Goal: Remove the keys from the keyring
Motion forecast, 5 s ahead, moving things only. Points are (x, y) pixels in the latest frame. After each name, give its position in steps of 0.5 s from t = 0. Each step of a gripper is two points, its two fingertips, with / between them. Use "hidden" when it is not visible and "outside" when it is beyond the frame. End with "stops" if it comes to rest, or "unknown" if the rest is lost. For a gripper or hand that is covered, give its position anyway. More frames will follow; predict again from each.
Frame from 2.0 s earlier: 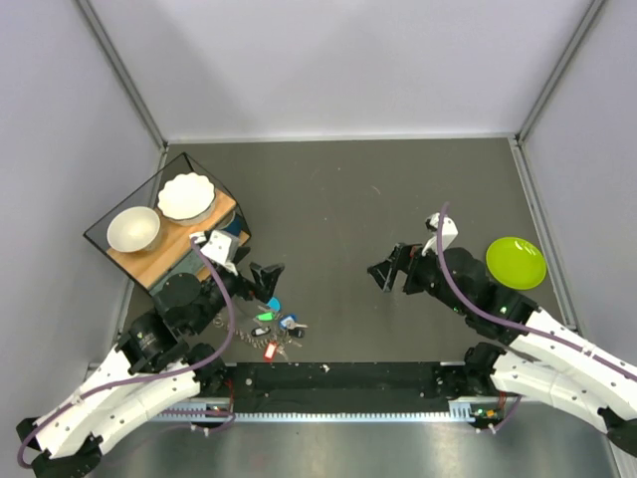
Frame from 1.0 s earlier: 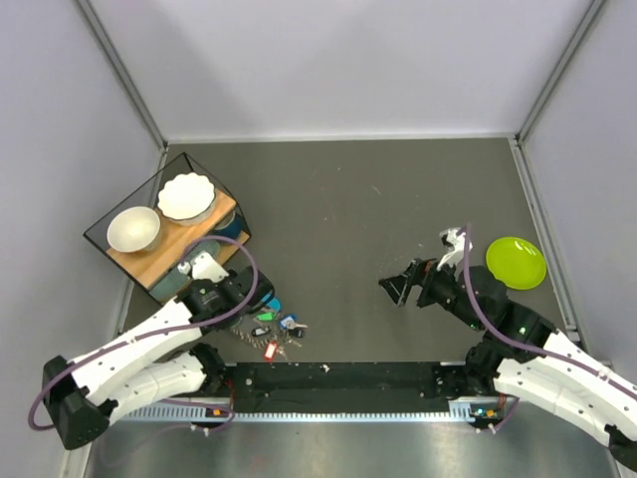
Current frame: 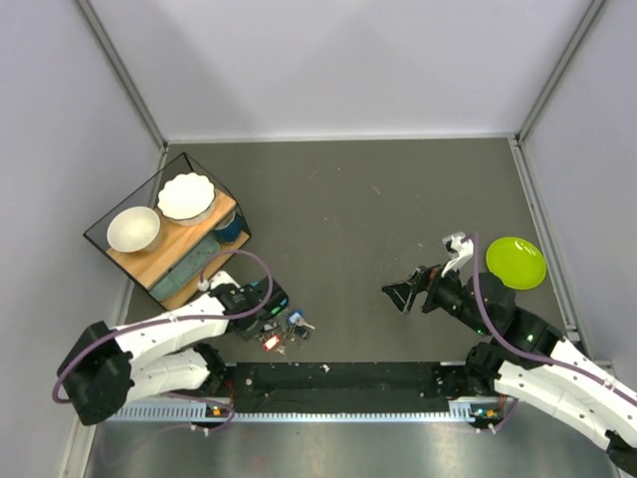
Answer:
large metal keyring with blue handle and tagged keys: (264, 311) (322, 299) (323, 299) (324, 299) (327, 299) (329, 299) (330, 299) (334, 298) stops
key with green tag: (278, 310) (331, 302) (336, 302) (336, 302) (337, 302) (340, 302) stops
robot's left gripper: (251, 328)/(261, 317) (307, 312)/(320, 307) (295, 295)/(309, 290) (271, 304)/(286, 298) (284, 298)/(300, 294) (286, 295)/(303, 292) (286, 292)/(302, 292) (290, 294)/(307, 296) (298, 284)/(313, 285) (301, 289)/(313, 291) (310, 287)/(310, 287)
robot's right gripper: (383, 286)/(409, 276) (386, 283)/(413, 277) (369, 286)/(396, 281) (353, 287)/(374, 281) (354, 288)/(375, 282) (357, 291)/(377, 285) (359, 289)/(379, 283) (360, 288)/(381, 282) (361, 288)/(381, 282) (363, 287)/(383, 281) (364, 291)/(385, 286)

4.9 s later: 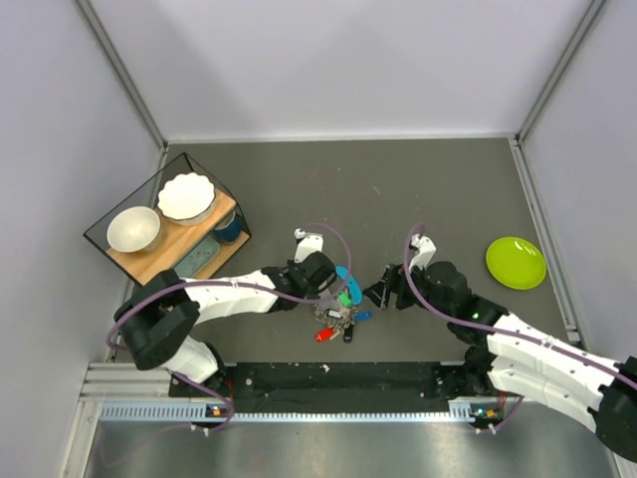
large metal keyring with blue handle and tagged keys: (337, 297) (339, 299) (340, 302) (340, 300) (341, 297) (344, 289) (339, 287) (332, 285) (331, 282) (334, 278) (342, 286)
key with green tag: (344, 299) (348, 305) (350, 310) hidden hidden (357, 305) (353, 304) (346, 302) (342, 298) (339, 291) (354, 308)
robot's left gripper: (308, 287)/(308, 287) (316, 288)/(316, 288) (318, 284)/(318, 284) (320, 282)/(320, 282) (321, 279)/(321, 279) (326, 279)/(326, 279) (321, 276)/(321, 276) (313, 276)/(313, 276) (311, 273)/(311, 273) (310, 266)/(310, 266) (311, 273)/(311, 273)
robot's right gripper: (364, 290)/(384, 284) (362, 296)/(382, 290) (359, 299)/(377, 289) (347, 306)/(361, 290) (342, 298)/(358, 284) (352, 286)/(366, 267) (352, 293)/(360, 275) (352, 292)/(360, 275) (348, 293)/(353, 279) (346, 294)/(345, 293) (349, 290)/(349, 290)

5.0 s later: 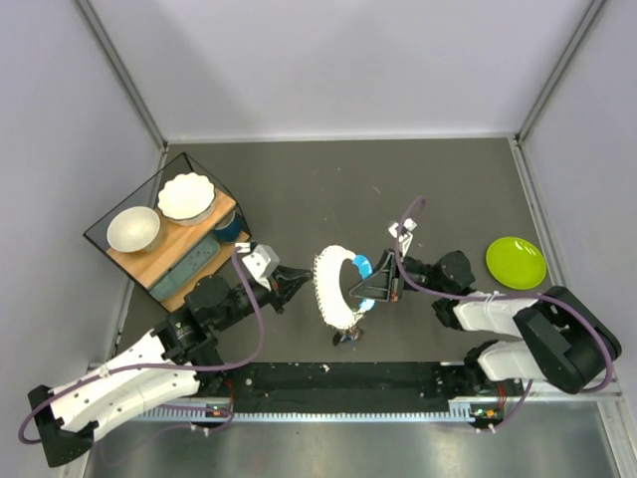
large metal keyring with blue handle and tagged keys: (342, 287) (351, 269) (356, 252) (359, 239) (361, 242) (356, 256) (350, 267) (347, 266) (331, 247) stops
key with green tag: (355, 310) (356, 311) (357, 298) (361, 296) (368, 305) (359, 304) (359, 320) (352, 312) (347, 266) (352, 265) (366, 294)
robot's left gripper: (311, 273)/(311, 273) (295, 262)/(317, 282) (305, 262)/(325, 285) (304, 263)/(324, 285) (314, 265)/(331, 285) (330, 268)/(341, 290) (340, 273)/(343, 280) (339, 276)/(340, 277) (327, 258)/(328, 258) stops
robot's right gripper: (349, 289)/(349, 289) (357, 271)/(357, 271) (364, 225)/(364, 225) (362, 229)/(362, 229) (371, 245)/(371, 245) (363, 261)/(363, 261) (356, 269)/(356, 269) (367, 259)/(372, 252) (374, 277)/(377, 270) (365, 268)/(367, 263) (365, 270)/(367, 264)

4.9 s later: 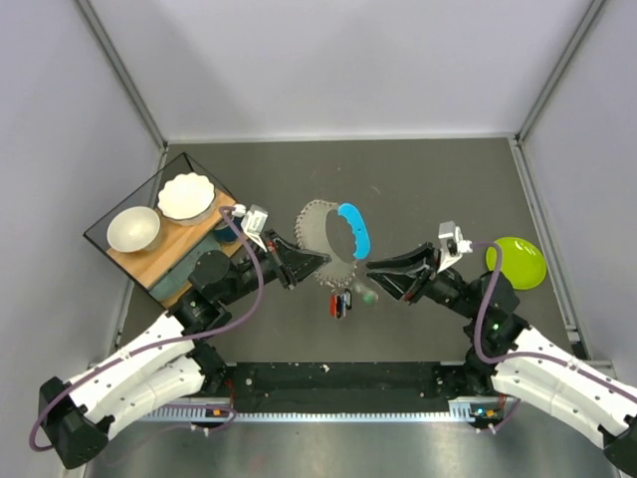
key with green tag: (367, 295) (358, 289) (345, 285) (344, 286) (344, 287) (344, 287) (346, 286) (346, 287) hidden hidden hidden
robot's right gripper: (365, 269)/(367, 263) (359, 274)/(362, 267) (352, 289)/(356, 280) (344, 286)/(349, 276) (352, 282)/(358, 270) (342, 289)/(347, 278) (346, 288)/(351, 280) (343, 289)/(348, 279) (338, 284)/(345, 272) (337, 275)/(343, 265) (341, 271)/(341, 271)

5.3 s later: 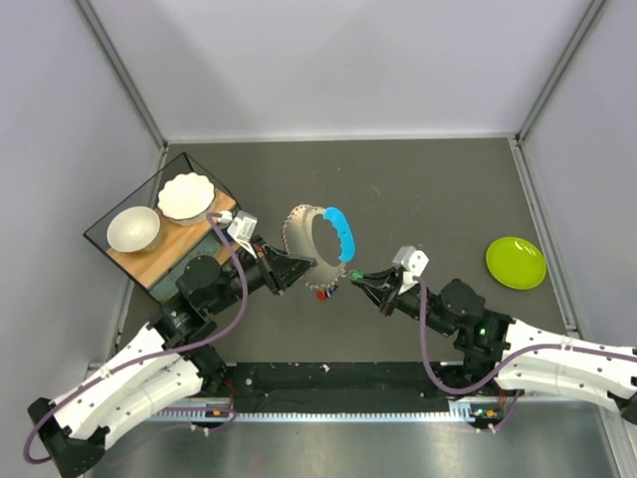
large metal keyring with blue handle and tagged keys: (317, 247) (332, 274) (344, 294) (337, 289) (338, 308) (352, 330) (353, 328) (347, 314) (347, 304) (348, 301) (353, 306)
key with green tag: (355, 275) (356, 273) (356, 272) (356, 276) (357, 289) (362, 304) (363, 306) (360, 293) (359, 283) (356, 286) (355, 291)
robot's left gripper: (312, 258)/(313, 258) (298, 260)/(305, 262) (283, 264)/(296, 268) (312, 278)/(318, 288) (323, 281)/(326, 295) (328, 292)/(329, 307) (336, 299)/(335, 311) (342, 300)/(342, 312) (340, 286)/(343, 298) (344, 283)/(349, 294) (346, 284)/(350, 297)
robot's right gripper: (353, 275)/(353, 275) (357, 271)/(357, 271) (354, 270)/(354, 270) (354, 276)/(354, 276) (352, 292)/(352, 292) (357, 305)/(357, 305) (357, 309)/(357, 309) (357, 291)/(357, 291) (360, 281)/(360, 281) (356, 287)/(356, 287) (354, 295)/(354, 295)

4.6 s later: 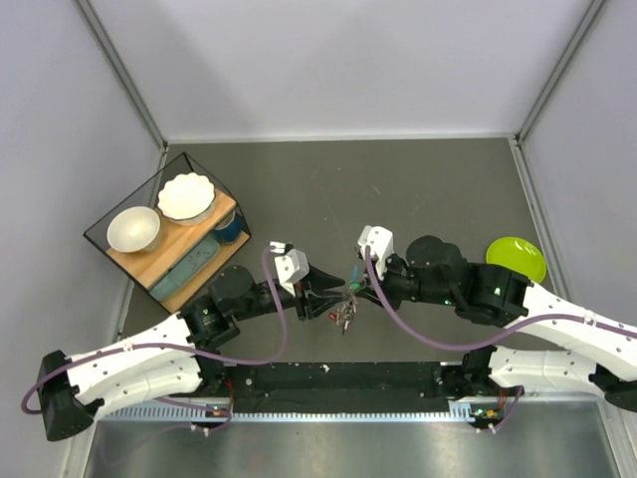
large metal keyring with blue handle and tagged keys: (348, 302) (354, 308) (354, 305) (354, 307) (354, 307) (357, 308) (361, 310) (359, 315) (354, 317) (353, 310) (351, 318)
robot's left gripper: (345, 282)/(349, 294) (346, 285)/(350, 297) (347, 286)/(350, 298) (350, 290)/(352, 299) (353, 294)/(355, 302) (356, 298)/(356, 298) (354, 301)/(354, 301) (352, 302)/(352, 302) (350, 305)/(350, 305) stops

